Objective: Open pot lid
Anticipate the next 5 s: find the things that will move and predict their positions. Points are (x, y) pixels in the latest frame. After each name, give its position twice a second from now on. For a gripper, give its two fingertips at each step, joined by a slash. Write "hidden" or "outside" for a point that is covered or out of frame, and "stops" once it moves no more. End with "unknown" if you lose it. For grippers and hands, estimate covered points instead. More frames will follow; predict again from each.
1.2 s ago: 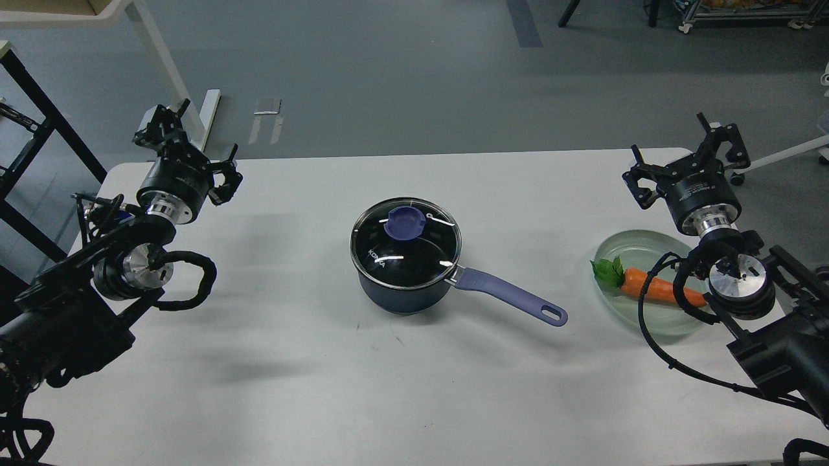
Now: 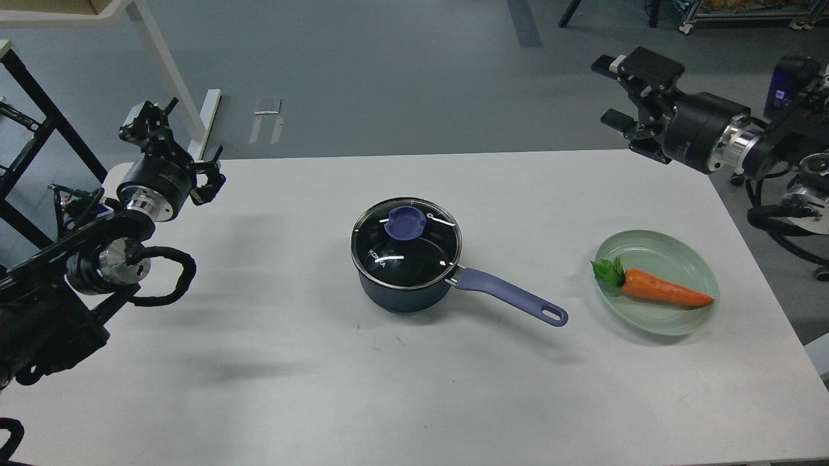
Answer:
glass pot lid with purple knob: (405, 243) (405, 243) (405, 243) (405, 243) (407, 241) (405, 241) (408, 241) (409, 241) (410, 240) (402, 230) (333, 215)
robot's left gripper: (169, 101)/(212, 144) (171, 100)/(213, 144) (163, 81)/(205, 127) (153, 77)/(196, 123) (212, 66)/(237, 117) (423, 135)/(391, 135) (444, 197)/(408, 167) (439, 230)/(406, 194) (434, 244)/(414, 217) (430, 234)/(415, 212) (338, 165)/(318, 151)
robot's right gripper: (596, 63)/(603, 112) (485, 207)/(523, 188) (490, 296)/(511, 266) (502, 306)/(515, 287) (502, 303)/(510, 291) stops

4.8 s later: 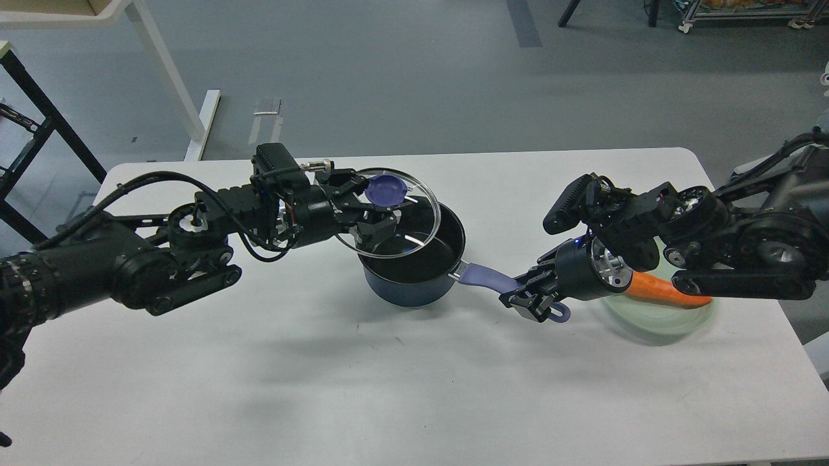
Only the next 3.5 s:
glass pot lid with purple knob: (386, 212) (241, 219) (210, 257) (210, 266) (209, 276) stops
robot's left gripper: (403, 200)/(385, 181) (253, 204)/(231, 195) (221, 250)/(198, 240) (225, 260)/(186, 244) (190, 164)/(148, 170) (196, 41)/(187, 84) (209, 57)/(238, 107) (187, 86)/(230, 128)
robot's right gripper: (505, 300)/(513, 288) (505, 299)/(513, 287) (504, 297)/(512, 286) (500, 304)/(517, 280) (491, 248)/(526, 220) (526, 58)/(556, 78) (633, 1)/(609, 62) (651, 67)/(598, 108)

